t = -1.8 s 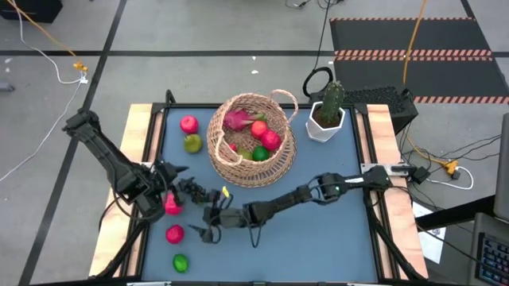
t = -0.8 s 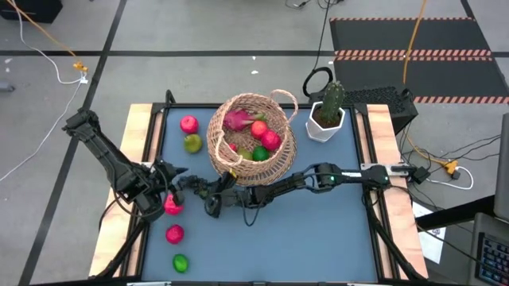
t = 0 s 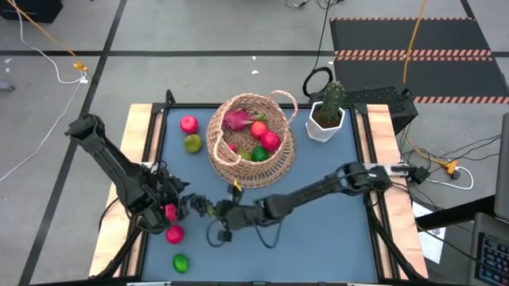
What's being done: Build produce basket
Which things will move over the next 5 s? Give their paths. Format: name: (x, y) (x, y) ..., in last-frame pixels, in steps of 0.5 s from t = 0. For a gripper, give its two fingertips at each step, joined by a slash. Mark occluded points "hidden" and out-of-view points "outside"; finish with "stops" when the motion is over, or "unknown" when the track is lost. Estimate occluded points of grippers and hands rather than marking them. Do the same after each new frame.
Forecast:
dark grape bunch: (200, 205) (226, 190) (245, 154) (274, 138) (274, 142) stops
robot's left gripper: (190, 184)/(195, 194) (199, 189)/(204, 198) (205, 189)/(210, 198) (204, 190)/(209, 200) (192, 178)/(199, 187) (193, 172)/(201, 180) (202, 176)/(209, 184) (201, 179)/(207, 187) (210, 203)/(214, 213) (191, 215)/(194, 226) (173, 226)/(177, 236)
robot's right gripper: (209, 209)/(209, 208) (238, 204)/(239, 203) (259, 158)/(260, 157) (266, 136)/(272, 131) (250, 192)/(256, 176) (232, 227)/(235, 210) (221, 252)/(221, 234) (214, 251)/(211, 234) (210, 237)/(212, 221) (203, 251)/(203, 236) (199, 244)/(198, 229)

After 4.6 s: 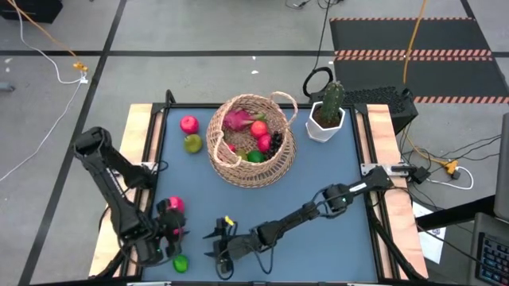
large red apple: (175, 206) (175, 206) (175, 206) (178, 201) (182, 194) (184, 190) (185, 189) (185, 188) (185, 188) (186, 186) (188, 184)
dark red round fruit: (173, 233) (169, 244) (165, 256) (163, 261) stops
robot's left gripper: (186, 220)/(189, 231) (173, 225)/(177, 235) (167, 223)/(173, 231) (179, 214)/(185, 222) (175, 203)/(183, 209) (177, 201)/(185, 209) (181, 196)/(189, 205) (181, 197)/(189, 207) (171, 204)/(179, 214) (178, 180)/(189, 191) (180, 175)/(193, 188)
robot's right gripper: (203, 253)/(203, 238) (199, 243)/(198, 229) (199, 243)/(199, 229) (198, 242)/(199, 227) (199, 241)/(200, 226) (200, 239)/(201, 225) (198, 242)/(200, 228) (204, 235)/(205, 222) (202, 235)/(202, 221) (200, 241)/(200, 227) (199, 240)/(199, 226)

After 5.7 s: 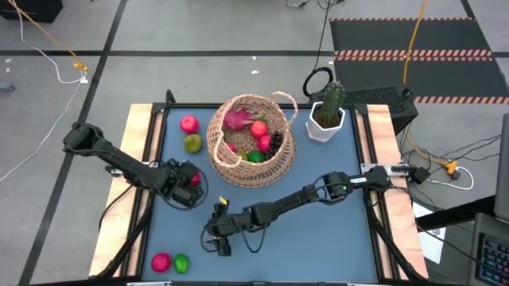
large red apple: (191, 178) (206, 200) (226, 212) (235, 209) (238, 214) (240, 214) (242, 208) (247, 193) (247, 163) (253, 129) (256, 125)
robot's left gripper: (189, 172)/(199, 183) (208, 193)/(213, 209) (231, 201)/(232, 220) (239, 197)/(237, 217) (245, 201)/(241, 223) (244, 204)/(241, 226) (240, 198)/(239, 225) (225, 188)/(231, 211) (219, 201)/(225, 222) (216, 206)/(221, 227) (216, 208)/(221, 229)
robot's right gripper: (203, 242)/(203, 228) (231, 228)/(233, 212) (264, 242)/(263, 226) (254, 243)/(252, 222) (239, 228)/(240, 205) (238, 225)/(240, 204) (240, 210)/(246, 192) (244, 203)/(251, 185) (242, 172)/(254, 155) (244, 134)/(261, 120) (254, 129)/(272, 115)

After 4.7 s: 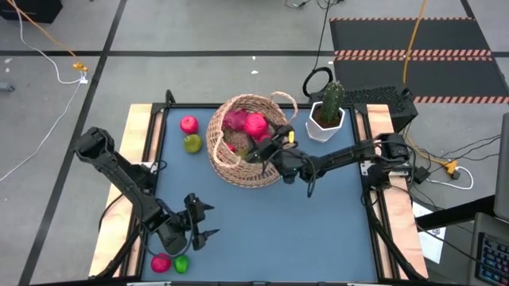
large red apple: (255, 125) (257, 126) (250, 131) (243, 137) stops
robot's left gripper: (215, 208)/(220, 229) (219, 210)/(224, 232) (222, 211)/(226, 233) (226, 209)/(233, 229) (229, 209)/(236, 229) (227, 206)/(231, 227) (195, 222)/(194, 233) (174, 225)/(174, 228) (185, 214)/(185, 216) (186, 227)/(186, 229) (185, 247)/(180, 261)
robot's right gripper: (247, 132)/(264, 118) (250, 134)/(264, 118) (250, 137)/(262, 120) (254, 140)/(267, 122) (243, 171)/(249, 146) (240, 188)/(246, 160) (214, 239)/(220, 211) (186, 266)/(186, 239) (190, 263)/(190, 239) (192, 263)/(191, 240) (191, 259)/(191, 236)

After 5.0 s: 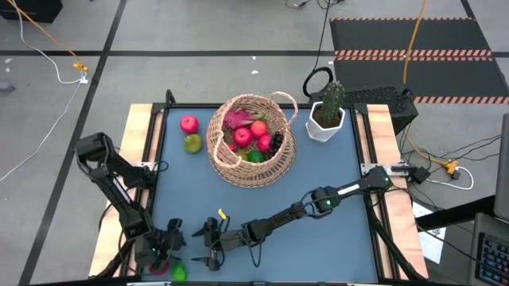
robot's left gripper: (185, 247)/(180, 261) (179, 255)/(173, 267) (189, 230)/(186, 243) (186, 237)/(181, 254) (180, 245)/(174, 263) (180, 251)/(173, 269) (188, 236)/(188, 252) (183, 267)/outside (172, 257)/(170, 277) (176, 248)/(176, 265) (187, 244)/(187, 256)
robot's right gripper: (191, 259)/(191, 236) (190, 258)/(191, 236) (189, 258)/(190, 235) (191, 261)/(191, 239) (192, 262)/(192, 240) (192, 262)/(192, 240) (193, 261)/(192, 239) (196, 267)/(191, 245) (199, 273)/(192, 251) (197, 270)/(192, 247) (187, 260)/(189, 239)

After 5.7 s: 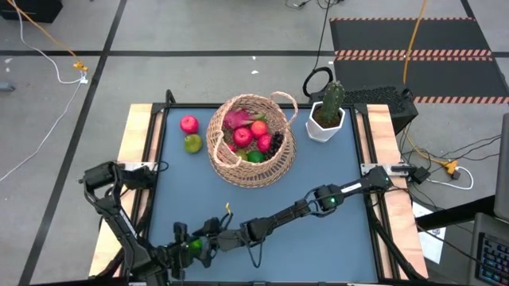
green lime: (195, 246) (200, 252) (201, 247) (202, 242) hidden (237, 150) (265, 126) hidden hidden hidden hidden
robot's left gripper: (201, 238)/(200, 249) (209, 244)/(208, 256) (208, 241)/(207, 254) (204, 233)/(204, 255) (187, 216)/(193, 240) (186, 225)/(190, 250) (194, 226)/(195, 249) (195, 232)/(195, 254) (173, 260)/(171, 280) (177, 255)/(170, 272) (168, 247)/(162, 270)
robot's right gripper: (186, 253)/(193, 236) (185, 260)/(188, 247) (186, 257)/(188, 248) (189, 248)/(191, 237) (197, 213)/(201, 201) (218, 145)/(226, 135) (254, 123)/(264, 115) (254, 129)/(265, 119) (259, 173)/(269, 158) (262, 188)/(270, 171) (260, 199)/(265, 179)

